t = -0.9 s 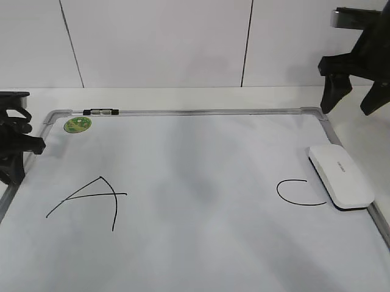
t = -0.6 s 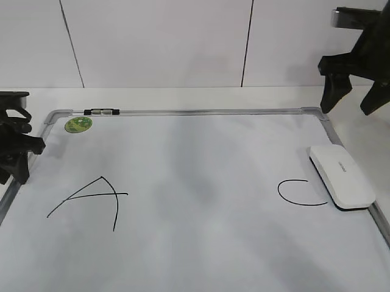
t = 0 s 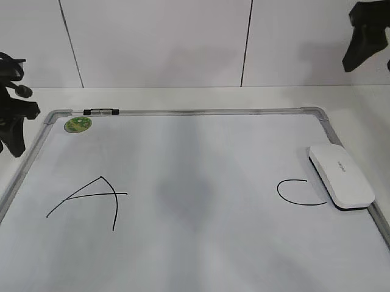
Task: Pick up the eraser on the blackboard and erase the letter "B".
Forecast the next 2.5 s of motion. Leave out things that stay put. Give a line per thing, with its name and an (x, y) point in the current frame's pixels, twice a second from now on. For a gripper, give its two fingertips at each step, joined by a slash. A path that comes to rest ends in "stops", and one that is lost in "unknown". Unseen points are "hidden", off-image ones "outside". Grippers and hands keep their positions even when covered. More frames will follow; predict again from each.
robot's left gripper: (32, 142)/(51, 143) (12, 113)/(30, 113) outside outside stops
robot's right gripper: (349, 67)/(389, 70) outside outside stops

